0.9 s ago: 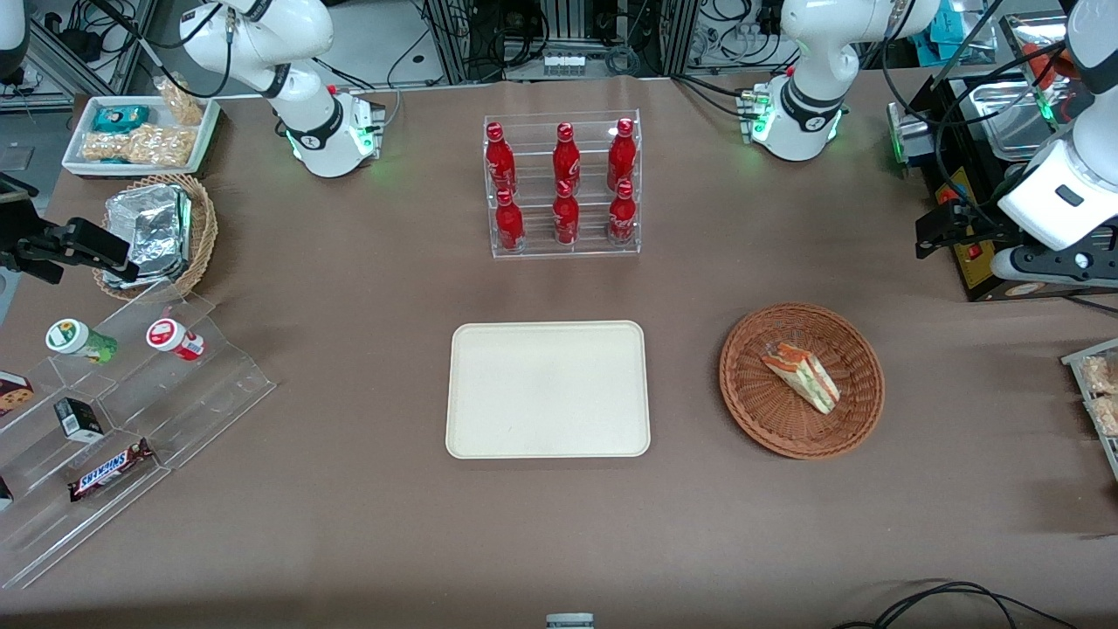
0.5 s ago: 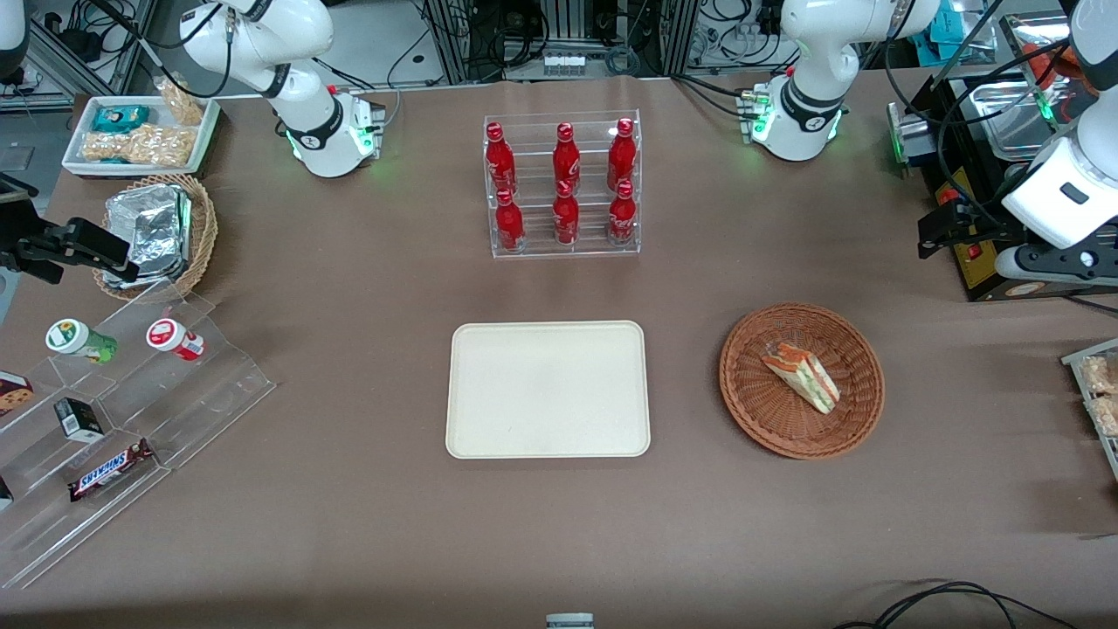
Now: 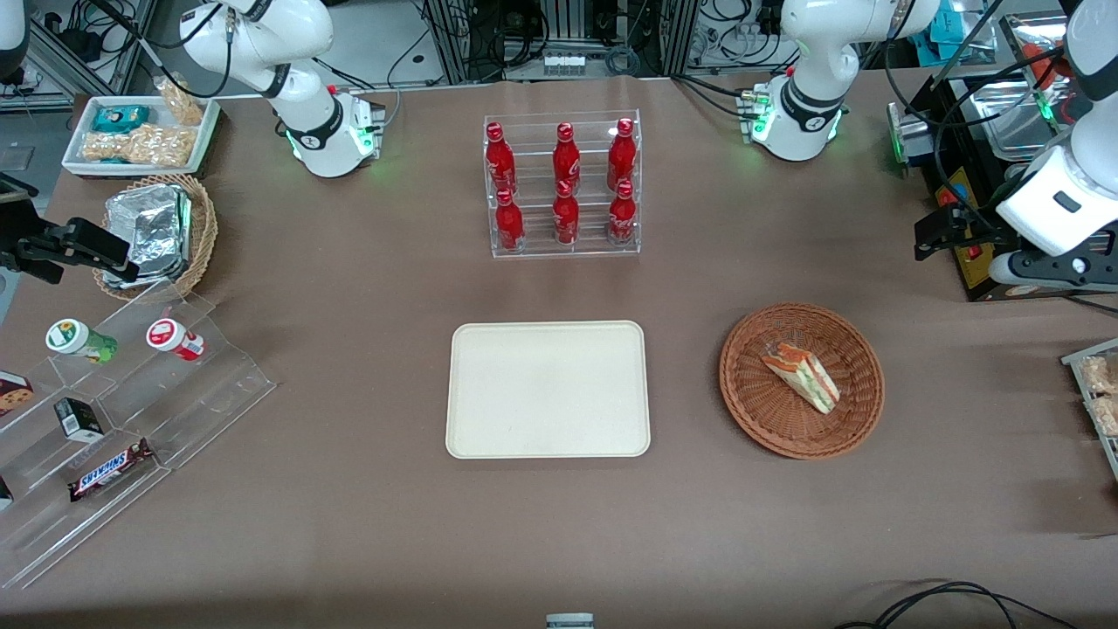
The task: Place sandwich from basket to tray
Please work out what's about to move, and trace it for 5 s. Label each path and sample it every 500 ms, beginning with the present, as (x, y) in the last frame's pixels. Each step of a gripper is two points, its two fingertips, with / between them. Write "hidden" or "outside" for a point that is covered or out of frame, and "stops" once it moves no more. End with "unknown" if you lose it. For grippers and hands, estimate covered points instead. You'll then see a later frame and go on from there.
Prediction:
wrapped triangular sandwich: (802, 376) (802, 376) (802, 376) (802, 376) (802, 376) (804, 371) (806, 366) (766, 370) (681, 383) (596, 397) (548, 397)
gripper: (919, 255)/(991, 259) (889, 278)/(953, 282) (835, 327)/(890, 321) (806, 356)/(845, 328) (793, 380)/(820, 342) (792, 380)/(807, 352) (824, 362)/(830, 351) (749, 354)/(754, 349) (632, 372)/(639, 370) (564, 372)/(572, 372) (547, 374)/(554, 374)

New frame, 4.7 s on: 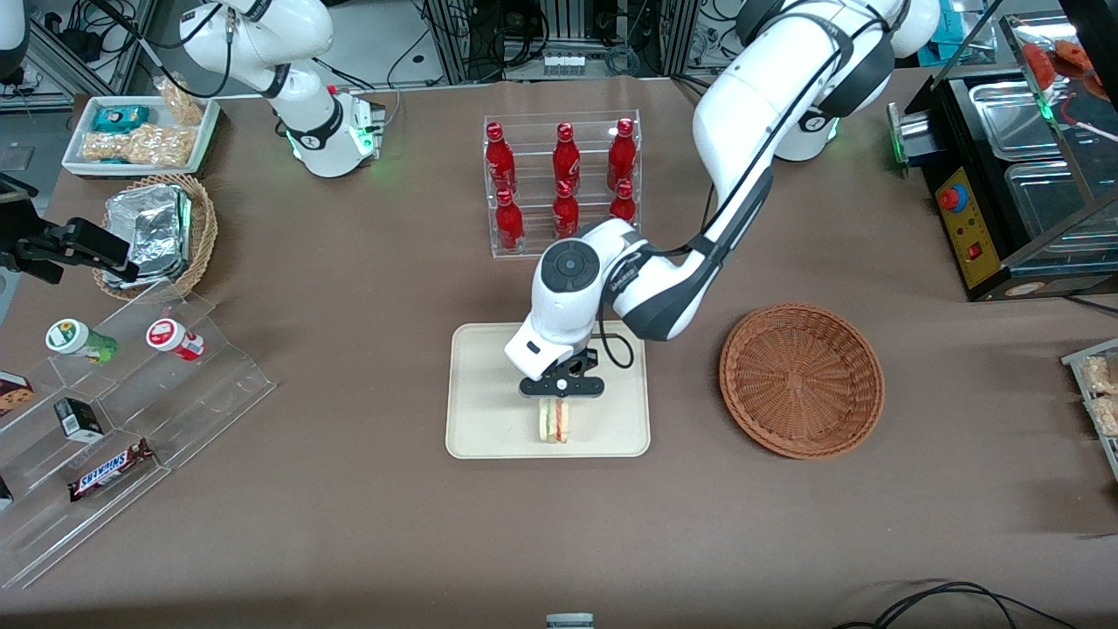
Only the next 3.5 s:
wrapped triangular sandwich: (554, 404) (541, 390) (533, 387) stops
gripper: (552, 379)/(559, 379) (537, 365)/(545, 365) (532, 364)/(544, 364) (527, 369)/(548, 368) (521, 356)/(573, 351) (646, 326)/(705, 308) (785, 329)/(845, 310) (859, 298)/(924, 284)

